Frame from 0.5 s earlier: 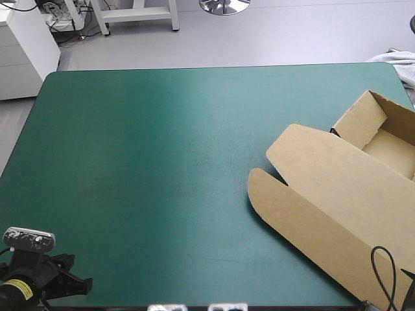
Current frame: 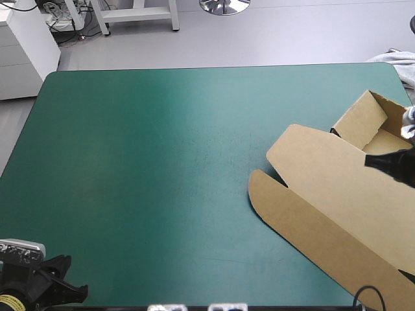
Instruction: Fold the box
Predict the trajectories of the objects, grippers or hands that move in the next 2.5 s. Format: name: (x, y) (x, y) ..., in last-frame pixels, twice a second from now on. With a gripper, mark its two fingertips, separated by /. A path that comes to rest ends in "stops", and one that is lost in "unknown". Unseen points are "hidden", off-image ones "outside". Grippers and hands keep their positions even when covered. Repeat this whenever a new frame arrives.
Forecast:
left gripper: (87, 290)/(70, 259) (92, 288)/(75, 258) (96, 287)/(79, 258) (96, 286)/(79, 257) stops
right gripper: (365, 161)/(399, 154) (345, 218)/(372, 204) (328, 268)/(349, 248) (324, 277)/(345, 255) stops

